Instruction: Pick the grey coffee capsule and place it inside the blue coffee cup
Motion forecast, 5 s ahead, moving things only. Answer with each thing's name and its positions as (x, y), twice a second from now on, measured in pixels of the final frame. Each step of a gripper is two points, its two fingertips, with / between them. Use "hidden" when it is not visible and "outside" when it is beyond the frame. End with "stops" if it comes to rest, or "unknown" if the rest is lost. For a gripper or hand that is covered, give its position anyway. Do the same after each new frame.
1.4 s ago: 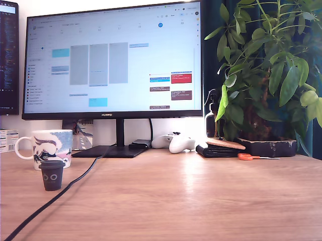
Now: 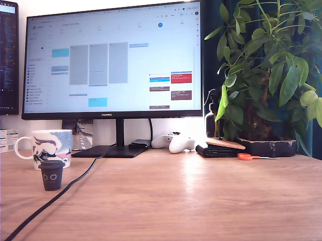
grey coffee capsule: (52, 175) (52, 175) (52, 175) (52, 175) (52, 175) (65, 131) (60, 94) (52, 108) hidden hidden hidden
gripper: outside (2, 144)/(23, 138) (17, 163)/(51, 155) (40, 182)/(71, 177) (48, 180)/(65, 177) (65, 150)/(74, 148) (59, 96)/(68, 95) (50, 116)/(59, 115) (48, 120)/(59, 119) (39, 101)/(63, 98) (23, 49)/(35, 47)

